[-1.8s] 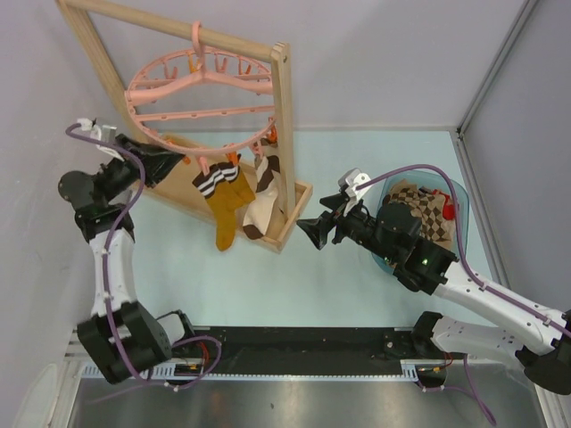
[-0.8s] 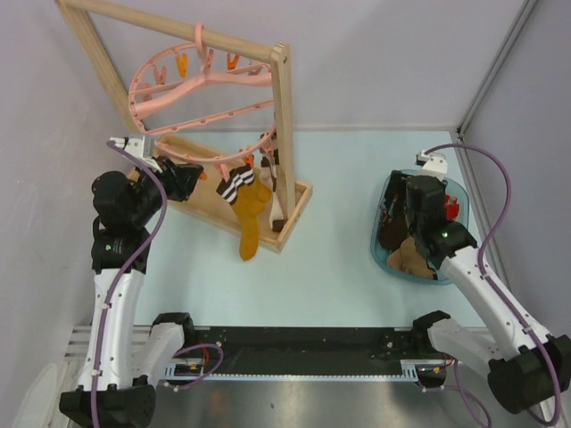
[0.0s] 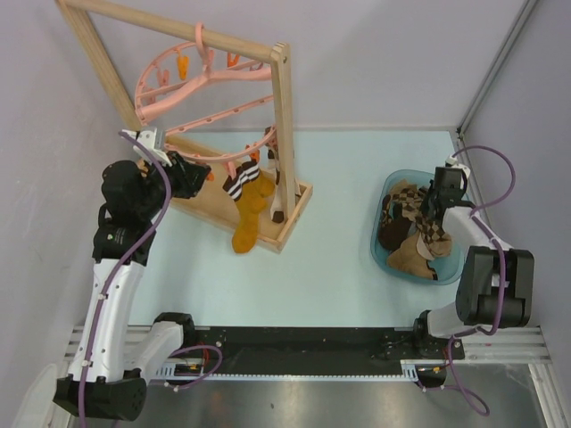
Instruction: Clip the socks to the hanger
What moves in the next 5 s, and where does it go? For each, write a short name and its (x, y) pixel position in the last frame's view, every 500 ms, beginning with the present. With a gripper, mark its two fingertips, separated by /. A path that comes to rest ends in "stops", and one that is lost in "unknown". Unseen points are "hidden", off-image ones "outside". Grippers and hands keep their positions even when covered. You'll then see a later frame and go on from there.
brown argyle sock: (422, 217) (418, 214) (418, 218) (418, 222) (418, 224) (416, 228) (413, 234) (415, 235) (397, 217) (312, 223) (249, 237)
brown argyle sock: (426, 230) (423, 230) (424, 231) (426, 233) (426, 234) (423, 232) (419, 229) (418, 229) hidden (418, 219) (418, 219)
mustard sock with striped cuff: (244, 209) (246, 209) (247, 209) (248, 210) (249, 210) (250, 210) (251, 210) (251, 210) stops
robot's left gripper: (203, 167)/(209, 167) (208, 167)/(213, 168) (211, 167)/(216, 168) (210, 168)/(215, 168) (211, 168)/(216, 168) (212, 168)/(217, 168) (214, 168)/(219, 168) (215, 168)/(220, 169) (218, 168)/(223, 169) (223, 168)/(228, 169) (224, 168)/(229, 169)
robot's right gripper: (430, 208)/(430, 209) (424, 231)/(424, 231) (415, 227)/(428, 236) (409, 202)/(424, 207) (413, 212)/(416, 212) (416, 204)/(416, 204) (411, 224)/(415, 225) (419, 226)/(419, 226) (389, 199)/(389, 199) (293, 196)/(293, 196) (242, 207)/(242, 207)

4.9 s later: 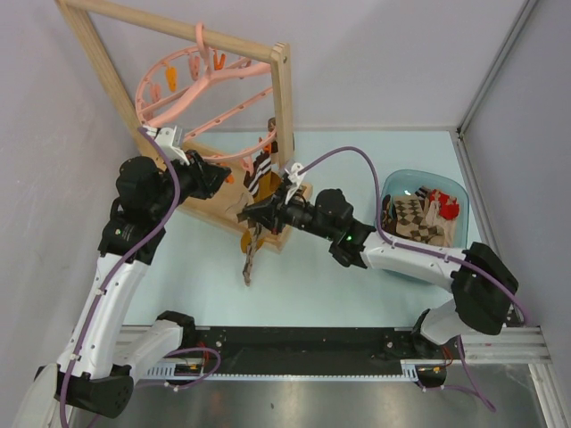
brown argyle sock: (250, 239) (247, 228) (249, 222) (252, 220) (251, 218) (250, 215) (241, 214) (235, 212) stops
robot's left gripper: (224, 168)/(229, 169) (224, 168)/(229, 169) (224, 168)/(229, 169) (225, 168)/(230, 169) (226, 169)/(231, 169) (224, 168)/(234, 170) (214, 170)/(238, 175) (174, 171)/(205, 175) (157, 167)/(187, 169) (172, 157)/(197, 165) (175, 156)/(194, 164)
robot's right gripper: (244, 208)/(244, 208) (234, 199)/(234, 199) (240, 193)/(240, 193) (241, 190)/(241, 190) (239, 185)/(239, 185) (237, 183)/(238, 183) (234, 186)/(241, 178) (241, 181)/(250, 173) (247, 178)/(256, 171) (252, 180)/(261, 173) (254, 178)/(262, 172)

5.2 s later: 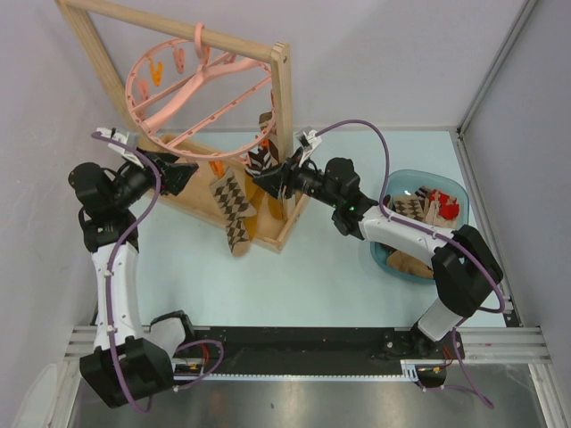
brown argyle sock: (233, 211) (233, 211) (232, 210) (234, 210) (243, 210) stops
brown argyle sock: (418, 219) (418, 219) (418, 219) (417, 220) (417, 227) (421, 230) (423, 232) (415, 245) (414, 246) (416, 248) (410, 239)
robot's left gripper: (179, 155)/(196, 164) (184, 153)/(197, 161) (191, 156)/(197, 159) (196, 161)/(201, 162) (209, 162)/(214, 163) stops
robot's right gripper: (254, 178)/(262, 171) (254, 178)/(262, 171) (254, 178)/(262, 172) (269, 181)/(279, 173) (381, 182)/(397, 182) (399, 205)/(413, 206) (406, 207)/(406, 207) (405, 245)/(411, 247) (407, 229)/(418, 233) (405, 226)/(411, 227) (410, 218)/(410, 218)

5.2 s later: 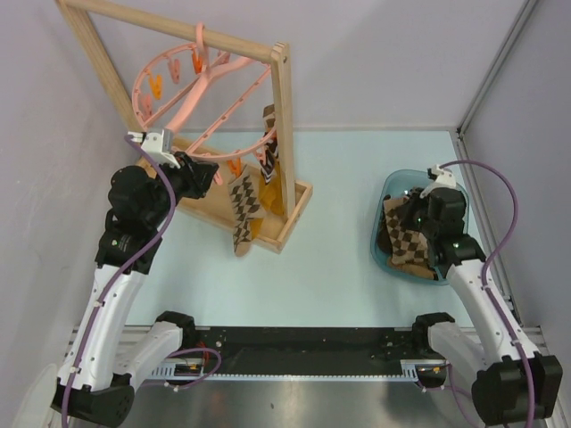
brown argyle sock: (244, 210) (244, 210) (243, 210) (243, 211) (243, 210) (243, 210) (242, 209) (237, 208) (229, 208) (222, 206) (218, 205)
brown argyle sock: (407, 235) (306, 214) (244, 221) (234, 221) (235, 213) (234, 213) (231, 211) (212, 209) (202, 205) (195, 201) (191, 200)
mustard sock with striped cuff: (262, 197) (262, 197) (262, 197) (262, 197) (262, 197) (262, 197) (262, 197) (261, 196) (255, 199) (248, 200) (244, 200)
robot's left gripper: (211, 163)/(216, 164) (210, 163)/(216, 164) (210, 163)/(215, 164) (210, 164)/(215, 164) (210, 164)/(216, 164) (213, 165)/(218, 165) (205, 165)/(225, 167) (166, 173)/(201, 174) (94, 217)/(132, 206) (87, 242)/(127, 236) (97, 239)/(136, 232)
robot's right gripper: (398, 209)/(398, 209) (293, 188)/(293, 188) (228, 200)/(228, 200) (227, 195)/(227, 195) (228, 189)/(228, 189) (227, 186)/(227, 186) (225, 186)/(228, 183) (247, 180)/(272, 165) (379, 162)/(417, 163) (414, 189)/(453, 195) (417, 193)/(455, 200)

